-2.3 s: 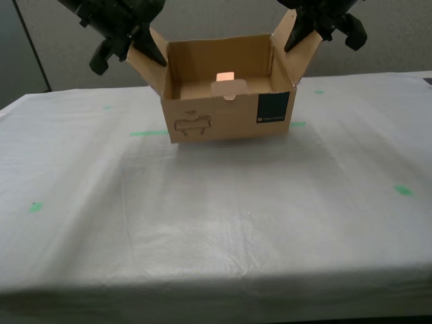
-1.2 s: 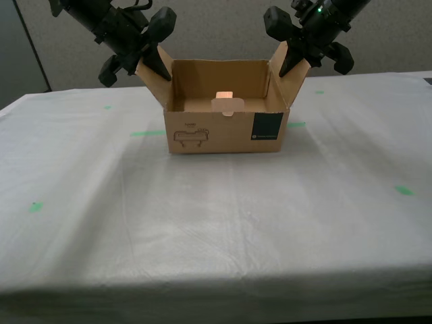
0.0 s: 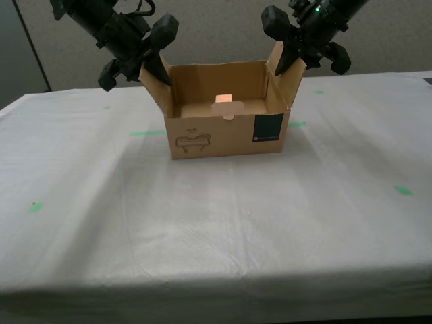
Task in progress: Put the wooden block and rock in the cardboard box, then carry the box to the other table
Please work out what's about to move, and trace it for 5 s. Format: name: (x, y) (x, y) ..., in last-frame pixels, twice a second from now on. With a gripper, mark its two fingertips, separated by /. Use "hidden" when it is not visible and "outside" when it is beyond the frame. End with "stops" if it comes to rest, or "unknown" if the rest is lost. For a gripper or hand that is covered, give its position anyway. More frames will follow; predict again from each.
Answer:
left gripper: (171, 86)/(165, 88) (174, 85)/(159, 91) (176, 84)/(152, 94) (176, 78)/(147, 90) (165, 51)/(140, 63) (159, 35)/(135, 47) outside outside (93, 0)/(63, 14) (96, 7)/(66, 23) (97, 7)/(67, 24)
right gripper: (275, 75)/(283, 78) (271, 73)/(288, 79) (266, 70)/(293, 79) (268, 63)/(300, 74) (292, 29)/(322, 42) (306, 9)/(335, 23) outside outside outside outside outside

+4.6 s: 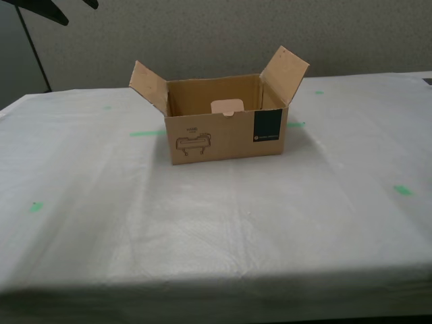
left gripper: (97, 8)/(67, 24) (97, 7)/(67, 24) (97, 7)/(68, 24) (99, 7)/(70, 25) (99, 7)/(70, 25) (98, 8)/(69, 25) (98, 8)/(69, 26) (99, 9)/(65, 29) (100, 10)/(61, 32) stops

